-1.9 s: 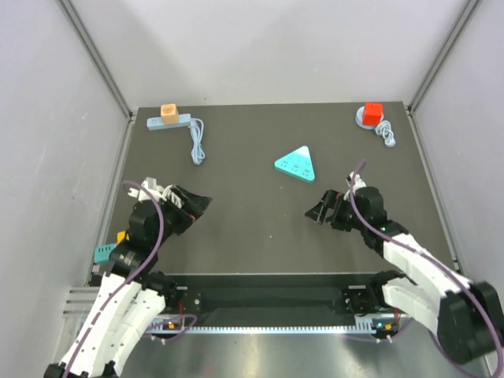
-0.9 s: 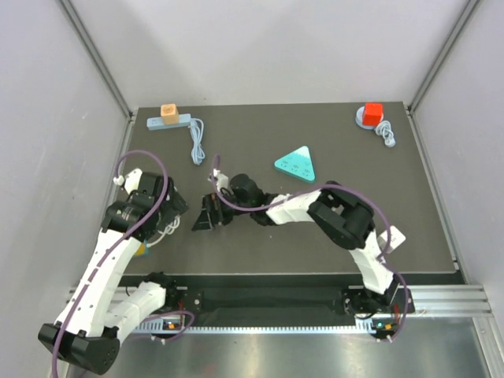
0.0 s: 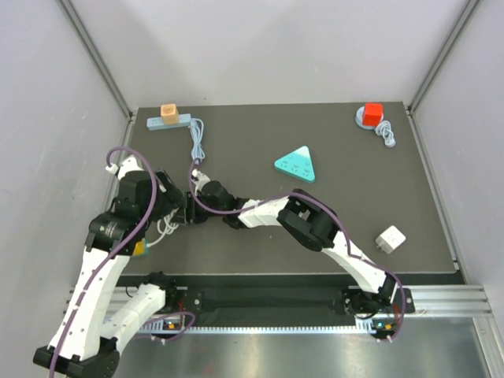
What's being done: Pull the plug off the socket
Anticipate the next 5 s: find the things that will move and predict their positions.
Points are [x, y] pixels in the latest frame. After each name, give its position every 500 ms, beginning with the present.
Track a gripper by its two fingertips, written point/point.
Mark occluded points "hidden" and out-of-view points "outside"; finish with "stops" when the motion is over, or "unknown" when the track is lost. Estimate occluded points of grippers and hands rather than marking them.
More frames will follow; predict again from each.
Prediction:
teal power strip: [123, 252] [124, 252] [142, 243] [166, 231] [179, 225] stops
yellow cube plug: [132, 243] [133, 242] [151, 230] [175, 217] [189, 210] stops
robot's left gripper: [158, 207]/[181, 193] [158, 205]/[180, 194] [158, 209]/[181, 198] [158, 210]/[174, 200] [147, 221]/[154, 212] [169, 224]/[169, 224] stops
robot's right gripper: [172, 221]/[181, 219] [175, 217]/[177, 216] [194, 202]/[195, 202] [219, 187]/[220, 186] [231, 181]/[240, 177] [217, 182]/[239, 170] [197, 198]/[218, 185] [178, 213]/[199, 196] [179, 212]/[199, 197] [178, 215]/[196, 203] [178, 214]/[197, 203]

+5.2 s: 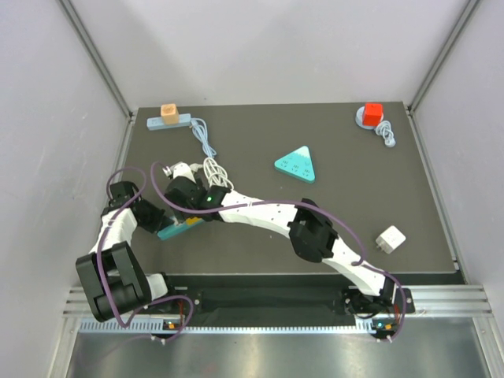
yellow cube plug: [190, 210] [190, 210] [190, 210] [190, 210] [190, 209] hidden hidden [279, 239] [273, 255] [268, 258] [267, 259]
robot's right gripper: [180, 212]/[196, 203] [180, 211]/[195, 203] [180, 211]/[195, 202] [182, 211]/[197, 202] [182, 208]/[196, 198] [169, 175]/[187, 167] [217, 190]/[233, 182] [272, 240]/[285, 235] [265, 253]/[276, 249] [260, 256]/[270, 253] [261, 256]/[270, 253]

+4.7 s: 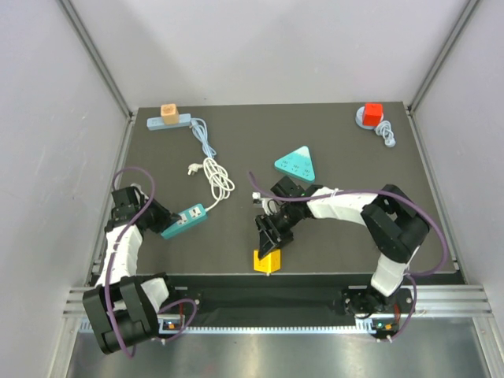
yellow cube plug: [267, 259] [267, 258] [279, 257] stops
robot's left gripper: [179, 217]/[179, 217] [181, 217]/[181, 217] [182, 217]/[182, 217] [181, 213]/[181, 213] [195, 205]/[198, 201] [193, 167]/[210, 156] [181, 147]/[201, 136] [162, 122]/[182, 112] [159, 122]/[179, 115] [161, 119]/[180, 113] [161, 118]/[175, 114]
robot's right gripper: [260, 256]/[270, 253] [261, 255]/[270, 252] [263, 248]/[276, 241] [258, 225]/[275, 214] [266, 211]/[285, 200] [258, 202]/[278, 192] [223, 159]/[242, 153] [201, 138]/[220, 133] [206, 137]/[223, 137] [205, 137]/[220, 140] [205, 136]/[219, 139]

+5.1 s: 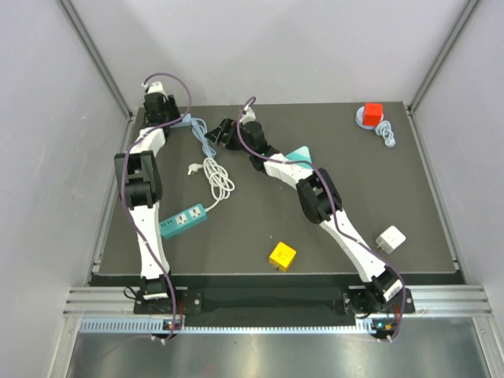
light blue power strip: [169, 122] [171, 128] [172, 131] [180, 134] [180, 134] [178, 141] [178, 149] [180, 154] stops
robot's left gripper: [162, 118]/[176, 114] [165, 134]/[179, 129] [166, 135]/[180, 129] [173, 140]/[187, 133] [173, 141]/[187, 135] [172, 145]/[186, 139] [172, 152]/[187, 146] [176, 156]/[190, 150] [175, 157]/[189, 150] [178, 157]/[191, 150] [182, 160]/[195, 152]
robot's right gripper: [205, 136]/[219, 139] [203, 137]/[216, 140] [203, 138]/[216, 141] [201, 140]/[214, 139] [203, 141]/[214, 140] [203, 136]/[219, 131] [197, 122]/[205, 119] [199, 140]/[201, 140] stops

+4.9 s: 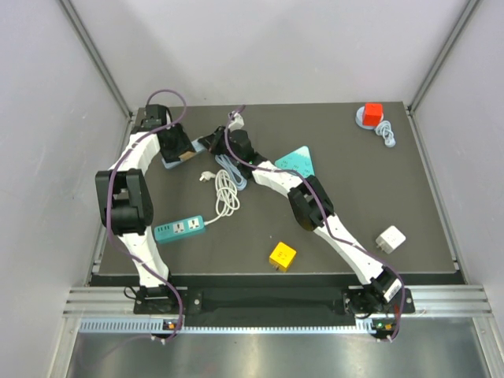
robot's right gripper: [198, 142]/[198, 142] [197, 147]/[202, 148] [199, 151]/[204, 153] [201, 151]/[208, 154] [199, 143]/[206, 148] [197, 141]/[204, 145] [199, 144]/[202, 145] [202, 147]/[204, 149] [201, 149]/[204, 150] [202, 148]/[205, 150] [195, 148]/[198, 149]

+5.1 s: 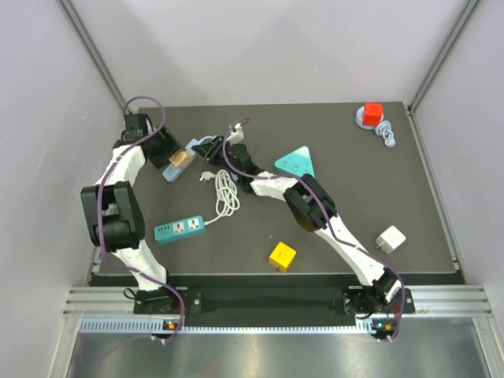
peach cube plug: [180, 158] [175, 153] [177, 151] [187, 147] [188, 148] [187, 150] [187, 152] [177, 152] [170, 148] [181, 165] [183, 166]
robot's left gripper: [173, 160]/[185, 149] [170, 155]/[180, 143] [168, 155]/[179, 143] [192, 128]/[192, 128] [177, 145]/[195, 132] [180, 157]/[195, 143] [184, 159]/[196, 148] [174, 164]/[183, 151] [165, 145]/[176, 133] [178, 171]/[192, 161] [174, 173]/[190, 164]

